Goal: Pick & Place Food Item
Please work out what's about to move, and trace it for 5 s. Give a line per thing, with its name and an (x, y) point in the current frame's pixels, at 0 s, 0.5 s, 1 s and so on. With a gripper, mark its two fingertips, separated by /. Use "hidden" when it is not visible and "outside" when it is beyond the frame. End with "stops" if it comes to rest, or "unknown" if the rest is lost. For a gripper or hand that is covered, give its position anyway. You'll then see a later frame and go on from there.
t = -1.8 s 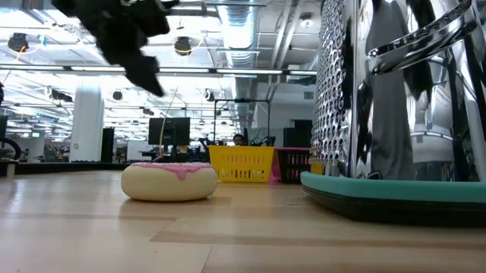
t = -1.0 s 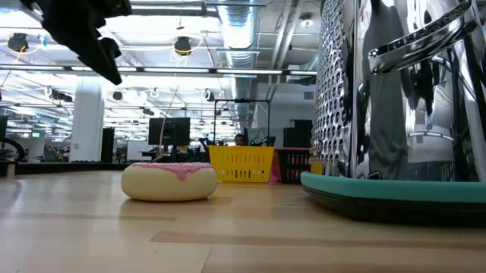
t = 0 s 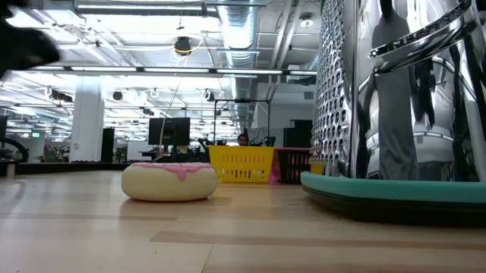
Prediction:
chocolate frosted donut: hidden hidden hidden hidden hidden hidden hidden hidden hidden (166, 54) (218, 44)
robot's left gripper: outside outside outside outside outside outside outside outside outside (162, 67)/(165, 57) (215, 54)/(218, 49)
robot's right gripper: (417, 11)/(423, 26) (415, 1)/(420, 17) outside/(416, 14) outside/(416, 14) outside/(416, 13) outside/(417, 14) outside/(417, 14) outside/(417, 15) outside/(413, 12) outside outside

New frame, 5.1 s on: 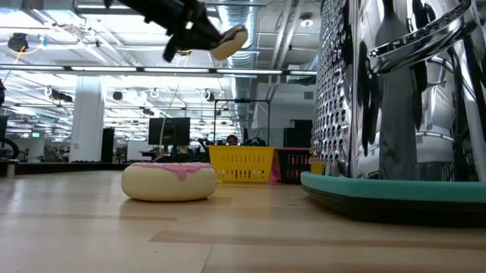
chocolate frosted donut: (229, 42) (267, 23) (267, 22) (268, 22) (268, 21) (270, 23) (278, 37) (286, 51) (298, 82) (299, 113) (296, 135)
robot's left gripper: (223, 48)/(225, 43) (259, 29)/(262, 24) (260, 28)/(263, 23) (259, 28)/(263, 23) (260, 27)/(263, 22) (262, 23)/(265, 18) (245, 14)/(251, 5) (226, 13)/(232, 3) (212, 24)/(218, 15) (206, 33)/(213, 25) (197, 47)/(204, 36)
robot's right gripper: outside/(347, 6) (296, 11)/(305, 30) (278, 7)/(285, 28) (270, 7)/(277, 28) (270, 10)/(276, 28) (271, 13)/(275, 25) (271, 14)/(275, 26) (287, 42)/(292, 52) (299, 73)/(304, 83) (301, 98)/(306, 110) (297, 131)/(303, 141)

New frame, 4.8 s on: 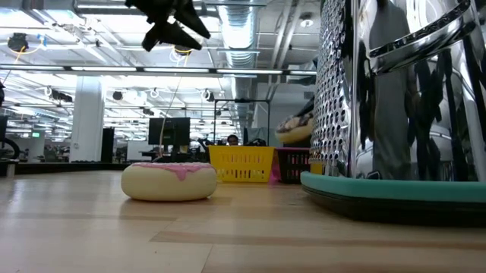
chocolate frosted donut: (295, 128) (299, 146) (301, 154) (302, 156) (298, 152) (298, 155) (299, 160) stops
robot's left gripper: (202, 47)/(209, 37) (195, 46)/(202, 35) (195, 46)/(203, 35) (196, 45)/(203, 34) (196, 44)/(203, 33) (196, 44)/(203, 33) (196, 44)/(203, 33) (194, 35)/(199, 24) (193, 27)/(197, 12) (194, 15)/outside (195, 5)/outside
robot's right gripper: (298, 120)/(303, 131) (296, 143)/(302, 153) (296, 148)/(303, 156) (299, 152)/(307, 161) (294, 144)/(304, 158) (298, 141)/(308, 154) (306, 130)/(316, 143) (371, 118)/(385, 136) outside outside outside

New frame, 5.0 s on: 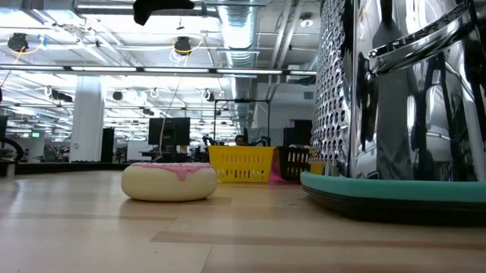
robot's right gripper: outside outside outside outside outside outside outside (430, 104)/(441, 112) (332, 99)/(340, 105) (303, 142)/(310, 148) (302, 152)/(310, 156)

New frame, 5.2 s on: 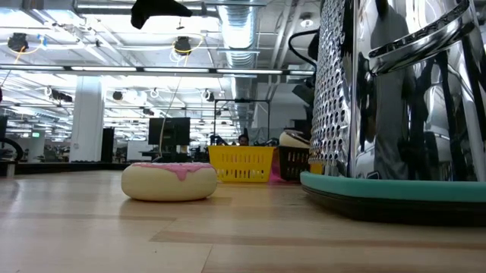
pink frosted donut: (169, 182) (169, 182) (169, 182) (169, 182) (169, 182) (169, 182) (169, 182) (169, 182) (168, 180) (170, 177) (177, 171)
striped chocolate donut: (298, 143) (296, 150) stops
robot's left gripper: (193, 14)/outside (193, 14)/outside (193, 14)/outside (192, 15)/outside (143, 53)/(138, 34) (143, 117)/(135, 94) (157, 157)/(156, 146) (175, 167)/(175, 159) (174, 182)/(172, 176) (175, 182)/(176, 178) (180, 178)/(182, 174)
robot's right gripper: (301, 152)/(309, 156) (300, 152)/(314, 158) (298, 142)/(312, 150) (311, 139)/(324, 146) (331, 82)/(342, 95) (343, 46)/(352, 65) (350, 39)/(359, 60) stops

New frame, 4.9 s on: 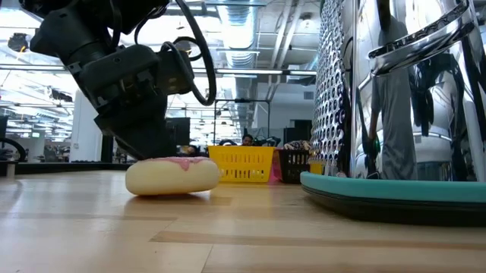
pink frosted donut: (172, 176) (203, 145) (256, 104) (278, 120) (289, 128) (298, 136) (299, 146) stops
robot's left gripper: (179, 179)/(180, 175) (204, 145)/(207, 139) (249, 100)/(255, 98) (277, 118)/(282, 119) (297, 124)/(302, 128) (293, 122)/(300, 128) (293, 124)/(300, 131) (277, 100)/(285, 104) (212, 119)/(217, 114) (191, 44)/(194, 29) (191, 34)/(194, 21)
robot's right gripper: (351, 41)/(361, 62) (352, 42)/(362, 64) (352, 45)/(363, 65) (349, 45)/(360, 65) (349, 46)/(360, 66) (349, 45)/(360, 65) (347, 42)/(358, 62) (346, 39)/(356, 60) (342, 37)/(352, 57) (360, 107)/(373, 115) (347, 125)/(357, 131)

